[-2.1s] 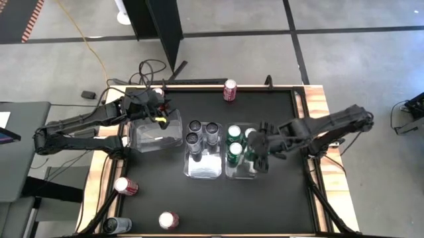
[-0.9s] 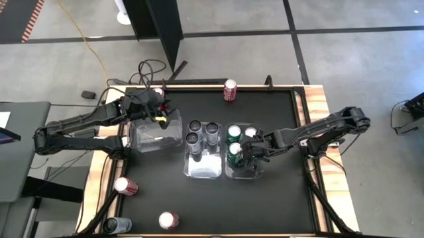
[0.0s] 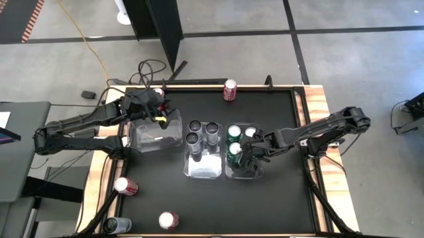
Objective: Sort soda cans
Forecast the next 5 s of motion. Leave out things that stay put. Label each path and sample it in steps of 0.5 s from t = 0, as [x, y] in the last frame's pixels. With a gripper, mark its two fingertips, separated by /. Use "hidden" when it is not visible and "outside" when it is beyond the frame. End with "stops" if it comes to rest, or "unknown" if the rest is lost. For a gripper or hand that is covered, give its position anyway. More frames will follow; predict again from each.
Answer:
left gripper: [176, 110]/[171, 100] [176, 110]/[171, 100] [176, 110]/[170, 101] [174, 119]/[170, 106] [173, 131]/[171, 120] [164, 171]/[169, 159] [158, 186]/[163, 176] [143, 198]/[152, 190] [134, 192]/[147, 186] [131, 189]/[145, 182] [134, 191]/[147, 185]
right gripper: [239, 165]/[241, 149] [238, 166]/[238, 147] [231, 161]/[232, 143] [223, 152]/[225, 135] [218, 153]/[221, 134] [218, 153]/[221, 134] [218, 153]/[221, 134] [218, 153]/[221, 134] [218, 153]/[221, 134] [207, 152]/[209, 134] [202, 155]/[203, 137]

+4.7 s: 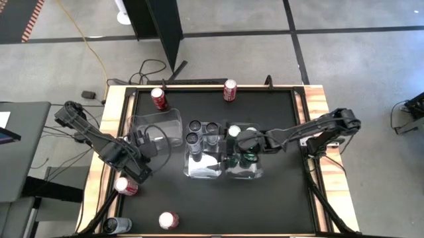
left gripper: [131, 187]/[144, 180] [136, 194]/[148, 189] [146, 208]/[158, 204] [156, 223]/[168, 219] [157, 226]/[169, 220] [157, 227]/[169, 218] [156, 227]/[168, 215] [157, 227]/[169, 214] [157, 227]/[169, 214] [159, 228]/[170, 214] [162, 228]/[173, 214]
right gripper: [203, 152]/[205, 134] [201, 157]/[202, 139] [201, 157]/[202, 139] [201, 157]/[202, 139] [202, 160]/[203, 142] [202, 164]/[204, 146] [203, 168]/[206, 149] [207, 156]/[212, 138] [212, 140]/[219, 123] [215, 134]/[222, 117] [215, 134]/[222, 117]

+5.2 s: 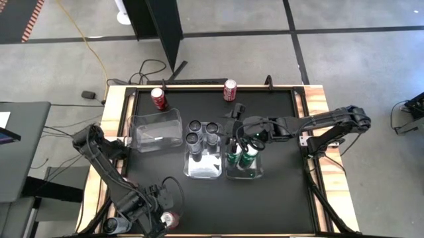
red soda can: [169, 220] [169, 220] [169, 220] hidden hidden hidden hidden hidden [168, 119] [169, 122] [171, 124]
left gripper: [163, 228]/[174, 215] [164, 227]/[176, 215] [164, 227]/[176, 216] [164, 227]/[175, 215] [164, 226]/[174, 214] [163, 216]/[173, 205] [162, 200]/[171, 189] [163, 172]/[172, 161] [167, 135]/[175, 124] [169, 130]/[177, 119] [172, 131]/[178, 120]
right gripper: [215, 134]/[222, 117] [215, 134]/[222, 117] [215, 134]/[222, 117] [215, 134]/[222, 117] [215, 134]/[222, 117] [216, 133]/[224, 116] [219, 132]/[226, 114] [224, 138]/[230, 119] [232, 147]/[234, 128] [235, 147]/[236, 129] [235, 147]/[236, 129]

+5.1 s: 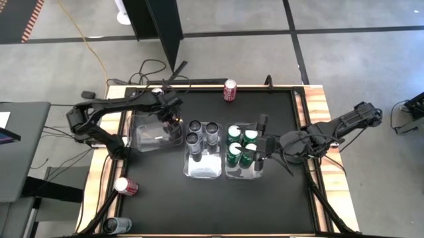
left gripper: [172, 131]/[179, 120] [175, 131]/[181, 119] [176, 130]/[183, 117] [174, 128]/[182, 115] [167, 124]/[174, 109] [161, 112]/[166, 99] [159, 102]/[166, 91] [158, 102]/[167, 94] stops
right gripper: [235, 147]/[236, 129] [235, 147]/[236, 129] [236, 147]/[237, 129] [237, 147]/[237, 129] [238, 145]/[240, 127] [241, 142]/[244, 124] stops

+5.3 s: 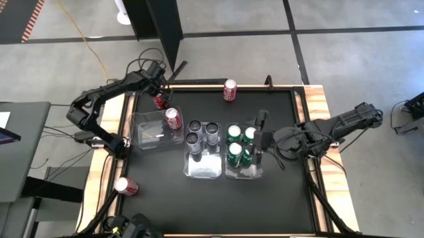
red soda can: [160, 99] [160, 99] [156, 100] [146, 94] [147, 109] [157, 120] [161, 122] stops
left gripper: [156, 101]/[168, 97] [155, 101]/[167, 97] [152, 102]/[164, 97] [144, 100]/[154, 93] [146, 118]/[154, 108] [158, 128]/[164, 117] [160, 129]/[168, 118] [161, 129]/[168, 117] [161, 130]/[168, 117] [159, 127]/[163, 112] [157, 119]/[154, 103]
right gripper: [241, 142]/[245, 122] [241, 142]/[245, 122] [241, 142]/[245, 122] [241, 142]/[245, 122] [241, 142]/[245, 122] [241, 142]/[245, 122] [241, 142]/[245, 122] [241, 142]/[245, 122] [241, 142]/[245, 122] [241, 140]/[245, 121] [241, 133]/[244, 114]

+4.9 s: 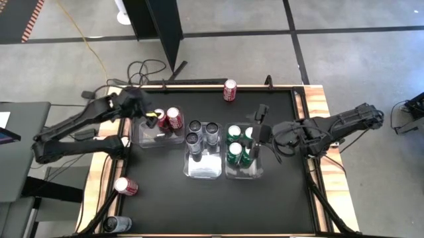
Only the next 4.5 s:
red soda can: [230, 91] [230, 91] [230, 91] [230, 91] [230, 91] [230, 91] [230, 91] [228, 91] [224, 89] [212, 94]
left gripper: [156, 122]/[154, 104] [160, 110]/[152, 98] [160, 110]/[152, 98] [163, 114]/[155, 102] [162, 116]/[154, 104] [160, 117]/[152, 105] [160, 117]/[152, 105] [160, 117]/[152, 105] [161, 115]/[153, 103] [166, 116]/[162, 102]
right gripper: [240, 137]/[246, 117] [242, 119]/[239, 102] [238, 102]/[231, 85] [234, 91]/[227, 76] [233, 90]/[225, 79] [231, 95]/[223, 84] [231, 97]/[224, 86] [228, 99]/[223, 87] [226, 98]/[220, 85] [217, 103]/[211, 88]

